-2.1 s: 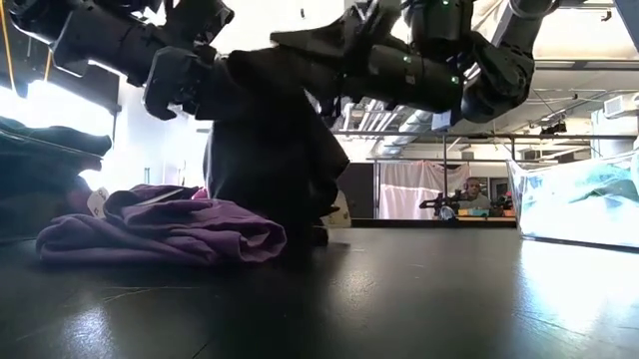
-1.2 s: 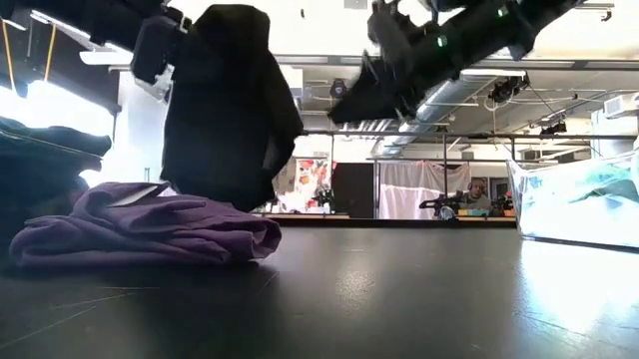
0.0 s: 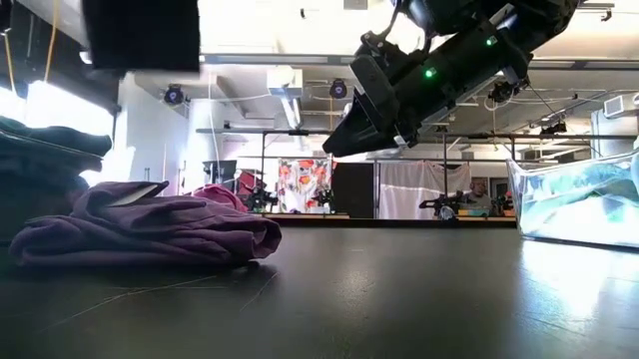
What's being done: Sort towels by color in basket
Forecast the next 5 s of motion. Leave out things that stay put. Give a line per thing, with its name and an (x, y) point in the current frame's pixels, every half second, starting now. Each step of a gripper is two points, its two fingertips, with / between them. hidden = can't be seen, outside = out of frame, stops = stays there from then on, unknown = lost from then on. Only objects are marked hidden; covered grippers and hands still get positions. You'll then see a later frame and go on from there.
black towel: (142, 5) hidden hidden hidden (15, 19) (37, 54) (45, 98) (50, 105) (56, 112) (54, 122) (53, 132)
left gripper: outside outside outside outside outside outside (30, 72)/(22, 74) (26, 75)/(16, 77) (22, 82)/(10, 84) (28, 106)/(13, 107) (34, 130)/(16, 131)
right gripper: (323, 147)/(335, 156) (322, 146)/(335, 156) (321, 144)/(334, 155) (319, 142)/(332, 153) (316, 139)/(329, 150) (316, 139)/(329, 150) (316, 139)/(329, 150) (315, 136)/(327, 147) stops

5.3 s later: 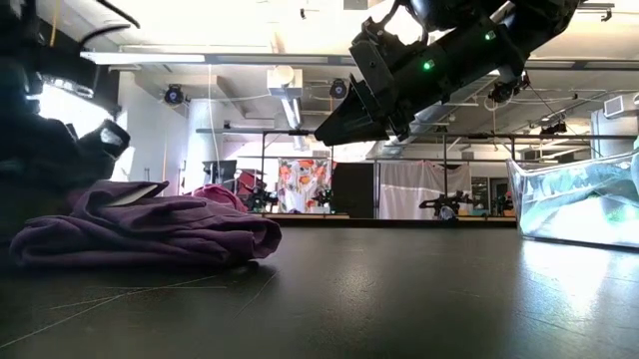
left gripper: (38, 145)/(18, 145) (42, 123)/(25, 124) (46, 102)/(33, 104) (49, 115)/(31, 115) (63, 148)/(46, 148) (29, 88)/(15, 92) (46, 111)/(34, 113) (73, 147)/(63, 147) (79, 135)/(71, 135) (108, 112)/(103, 114) (145, 87)/(140, 91)
right gripper: (315, 135)/(326, 145) (315, 135)/(326, 145) (315, 135)/(326, 145) (315, 135)/(326, 145) (315, 135)/(326, 145) (314, 134)/(326, 144) (313, 134)/(326, 144) (313, 134)/(326, 144) (313, 134)/(326, 144) (293, 136)/(305, 146) (255, 155)/(266, 162)

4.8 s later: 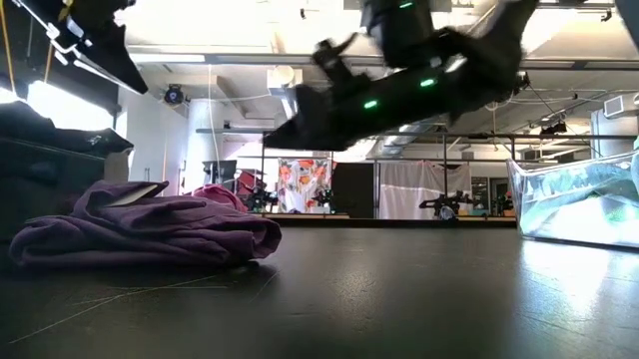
pink towel: (214, 207) (217, 210) (221, 213) (346, 161) (461, 108) (528, 81) (582, 96) (588, 161) (593, 186) (595, 182) (593, 179)
left gripper: (148, 90)/(143, 94) (141, 82)/(136, 86) (133, 74)/(129, 78) (131, 70)/(127, 75) (129, 69)/(125, 74) (128, 72)/(124, 77) (129, 70)/(125, 75) (132, 66)/(128, 71) stops
right gripper: (262, 141)/(274, 149) (244, 176)/(255, 183) (227, 212)/(235, 217) (345, 115)/(352, 119) (435, 36)/(442, 40) outside outside (633, 140)/(637, 140) (632, 147)/(637, 147) (597, 118)/(604, 117) (561, 99)/(568, 98)

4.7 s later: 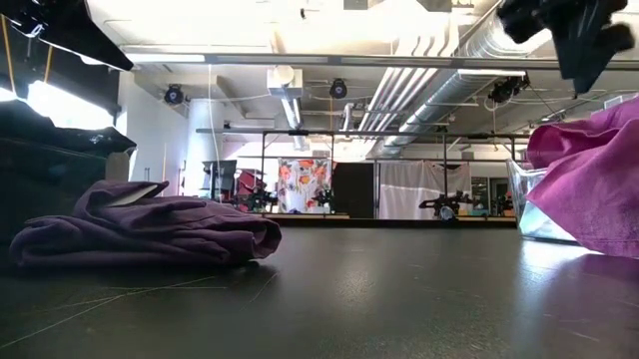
pink towel: (595, 179) (591, 178) (587, 176) (585, 176) (587, 179) (590, 181) (595, 176) (601, 168) (579, 176) (581, 161) (575, 170)
clear plastic bin: (589, 199) (589, 199) (589, 199) (589, 199) (589, 199) (589, 199) (589, 199) (589, 199) (581, 198) (578, 198) (574, 196)
right gripper: (575, 96)/(582, 94) (552, 100)/(559, 101) (529, 105)/(537, 108) (514, 134)/(523, 132) (536, 178)/(563, 182) (569, 187)/(582, 192) (592, 180)/(600, 183) (613, 171)/(621, 174) (611, 193)/(621, 195) (583, 132)/(601, 131) (589, 151)/(606, 150)

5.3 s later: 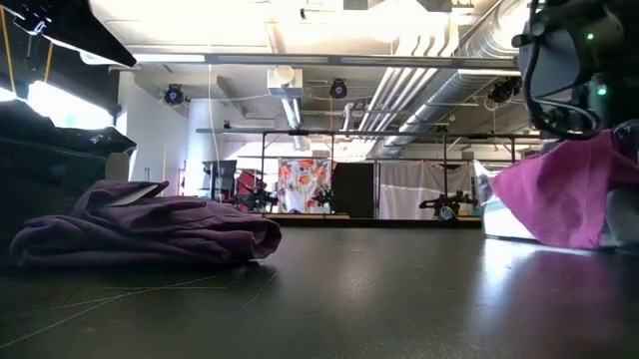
pink towel: (569, 183) (539, 179) (539, 179) (539, 175) (535, 150) (543, 149) (549, 159) (542, 162) stops
clear plastic bin: (571, 195) (552, 192) (552, 192) (552, 192) (552, 192) (552, 192) (550, 192) (545, 190) stops
left gripper: (137, 62)/(133, 67) (152, 61)/(148, 66) (219, 69)/(215, 75) (249, 119)/(244, 124) (249, 119)/(244, 124) (248, 119)/(243, 124) (248, 119)/(243, 124) stops
right gripper: (605, 194)/(619, 194) (570, 170)/(583, 170) (498, 107)/(509, 111) (516, 136)/(537, 140) (497, 104)/(508, 108) (519, 123)/(528, 126) (547, 159)/(556, 161) (540, 172)/(549, 172) (514, 121)/(528, 121) (493, 171)/(503, 171) (486, 150)/(497, 149)

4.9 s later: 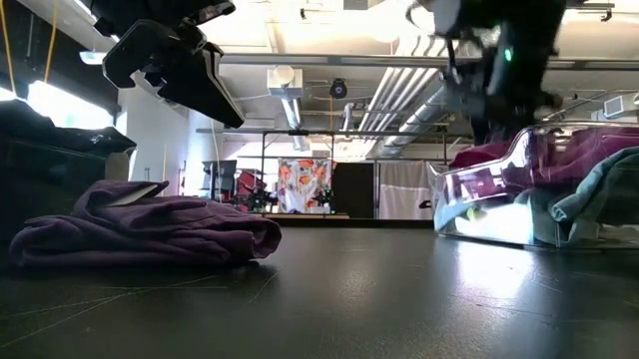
pink towel: (542, 165) (539, 163) (538, 164) (521, 165) (521, 165) (501, 175) (486, 170) (487, 171) (493, 176) (492, 175) (489, 173)
clear plastic bin: (545, 190) (545, 190) (545, 190) (536, 189) (536, 189) (525, 189) (517, 189) stops
left gripper: (245, 122)/(240, 128) (245, 121)/(240, 127) (246, 120)/(241, 125) (249, 118)/(244, 123) (248, 119)/(243, 124) (352, 132)/(348, 138) (404, 174)/(400, 180) (392, 175)/(388, 181) (383, 165)/(378, 171) (298, 138)/(293, 144) (193, 107)/(188, 113)
right gripper: (483, 168)/(493, 168) (505, 153)/(516, 152) (531, 187)/(543, 187) (505, 168)/(517, 168) (536, 148)/(549, 146) (502, 198)/(514, 198) (487, 176)/(498, 176) (469, 123)/(479, 124) (471, 178)/(483, 179) (407, 122)/(417, 125) (327, 38)/(333, 44)

